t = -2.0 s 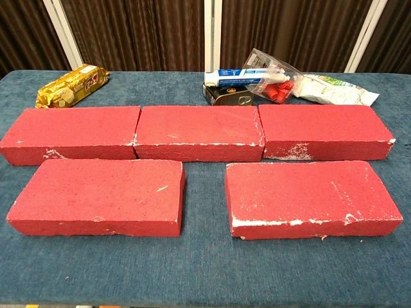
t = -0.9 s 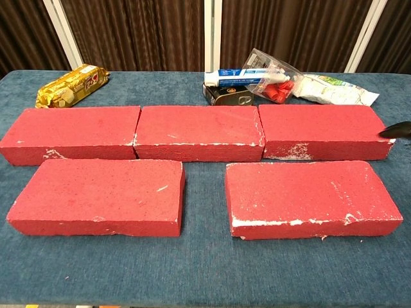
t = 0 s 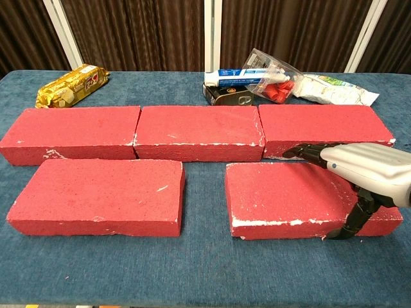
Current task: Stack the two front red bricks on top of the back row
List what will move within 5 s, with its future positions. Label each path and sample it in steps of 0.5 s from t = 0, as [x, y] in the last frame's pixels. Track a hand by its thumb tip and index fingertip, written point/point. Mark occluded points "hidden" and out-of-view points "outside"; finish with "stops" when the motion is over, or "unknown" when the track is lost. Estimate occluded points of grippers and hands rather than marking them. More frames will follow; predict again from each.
red brick with chipped white edge: [310, 200] [308, 198] [307, 196] [309, 188] [288, 136] [253, 104] [244, 109] [242, 113] [238, 113] stops
right robot hand: [326, 237]/[283, 155] [317, 233]/[276, 156] [314, 236]/[270, 156] [312, 223]/[274, 146] [292, 169]/[257, 90] [257, 130]/[229, 62] [245, 132]/[219, 76] [243, 135]/[217, 80] [240, 134]/[213, 81] [240, 137]/[213, 85] [243, 142]/[214, 86]

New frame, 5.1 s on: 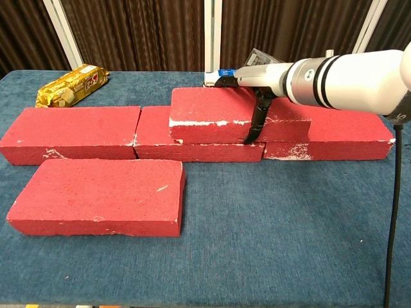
left robot hand: outside outside outside [1, 232]/[61, 126] [73, 233]/[122, 138] [112, 232]/[150, 150] [104, 233]/[141, 156] [102, 233]/[139, 158] [100, 233]/[137, 159] [99, 231]/[134, 158] [98, 225]/[133, 151]
right robot hand: [244, 142]/[215, 86] [242, 131]/[214, 70] [276, 101]/[245, 24] [358, 79]/[365, 4] [384, 76]/[410, 0] outside outside outside outside outside outside

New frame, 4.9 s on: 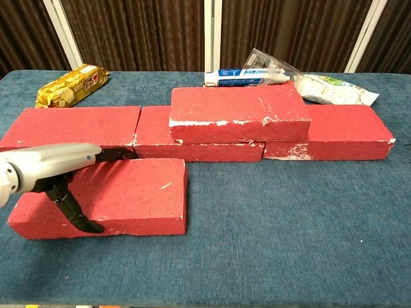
red brick with small scratch: [104, 198] [82, 171] [74, 131] [85, 115] [89, 115] [91, 114] [94, 115] [97, 116] [100, 115] stops
left robot hand: [103, 230]/[137, 157] [77, 205]/[117, 125] [73, 156]/[102, 92] [89, 137]/[114, 81] [92, 136]/[119, 82] [92, 135]/[120, 82] [94, 135]/[123, 84] [98, 136]/[125, 85] [101, 135]/[128, 84] [103, 135]/[131, 85] [104, 136]/[131, 86]

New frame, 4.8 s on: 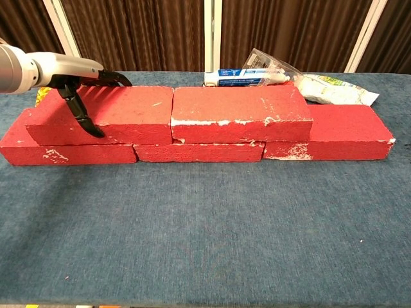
left robot hand: [103, 136]/[132, 86] [105, 135]/[131, 86] [106, 136]/[133, 87] [108, 137]/[135, 88] [109, 139]/[137, 88] stops

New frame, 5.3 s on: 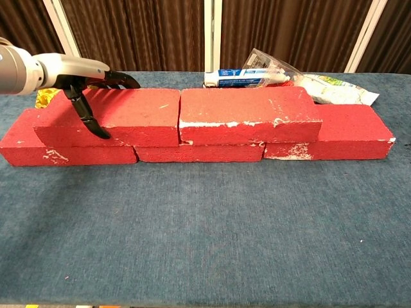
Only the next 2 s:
left robot hand: [109, 137]/[139, 88] [107, 128]/[137, 76] [75, 100]/[95, 37] [30, 75]/[39, 3] outside

